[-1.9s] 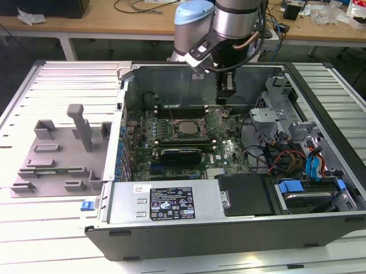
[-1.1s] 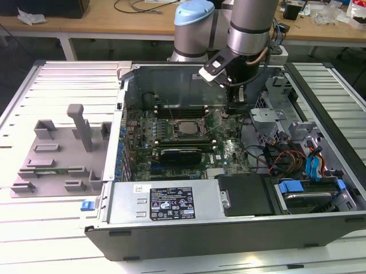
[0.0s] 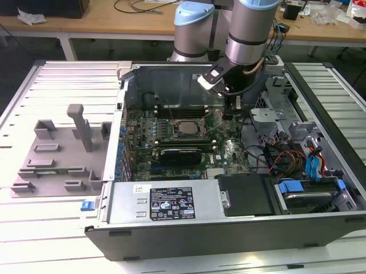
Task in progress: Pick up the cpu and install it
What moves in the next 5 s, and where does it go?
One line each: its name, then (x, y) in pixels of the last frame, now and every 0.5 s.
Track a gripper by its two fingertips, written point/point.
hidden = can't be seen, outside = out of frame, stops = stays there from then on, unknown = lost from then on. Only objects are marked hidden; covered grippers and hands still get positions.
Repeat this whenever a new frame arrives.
metal CPU socket retention frame: (212, 122) (208, 120) (201, 120) (192, 126) (188, 128) stops
gripper: (227, 119)/(227, 119) (222, 119)/(222, 119) (212, 119)/(212, 119) (202, 119)/(202, 119) (201, 119)/(201, 119) (196, 120)/(196, 120) (193, 120)/(192, 120) stops

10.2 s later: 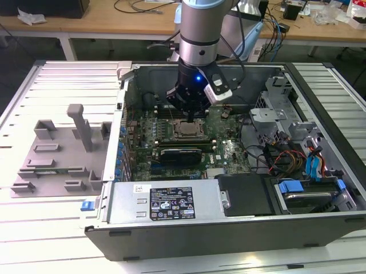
gripper: (190, 122)/(190, 122) (190, 121)/(190, 121) (190, 121)/(190, 121) (191, 117)/(191, 117) (191, 116)/(191, 116) (183, 116)/(183, 116) (173, 117)/(173, 117) (171, 117)/(171, 117) (166, 117)/(166, 117) (164, 112)/(163, 112) (162, 107)/(162, 107)

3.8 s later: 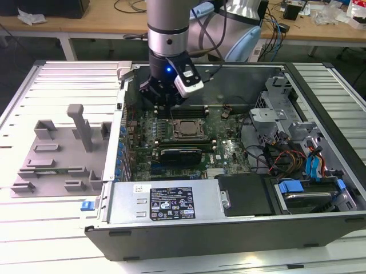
thin metal socket locking lever: (170, 112) (171, 112) (171, 112) (172, 112) (172, 112) (177, 113) (184, 115) stops
gripper: (168, 117)/(168, 117) (165, 116)/(165, 116) (163, 108)/(162, 108) (162, 105)/(162, 105) (167, 105)/(166, 105) (175, 105)/(175, 105) (176, 105)/(176, 105) (177, 107)/(176, 107) (177, 107)/(177, 107) (180, 109)/(179, 109) (185, 111)/(185, 111)

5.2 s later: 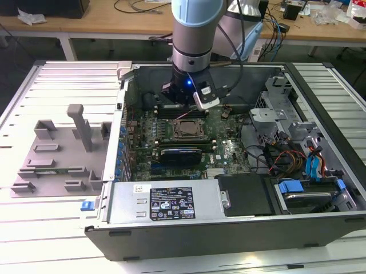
gripper: (186, 111)/(186, 111) (187, 113)/(187, 113) (187, 112)/(187, 112) (188, 113)/(188, 113) (189, 113)/(189, 113) (190, 115)/(190, 114) (191, 116)/(191, 116) (190, 115)/(190, 115) (190, 115)/(190, 115) (190, 116)/(190, 116) (190, 118)/(190, 118)

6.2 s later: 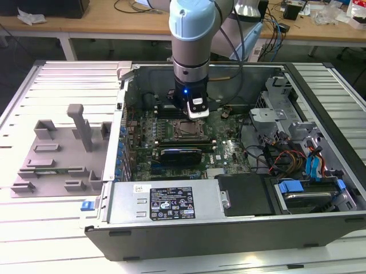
gripper: (191, 120)/(191, 120) (194, 120)/(194, 120) (194, 120)/(194, 120) (195, 118)/(194, 118) (195, 113)/(195, 113) (196, 120)/(196, 120) (196, 122)/(196, 122) (193, 123)/(193, 123) stops

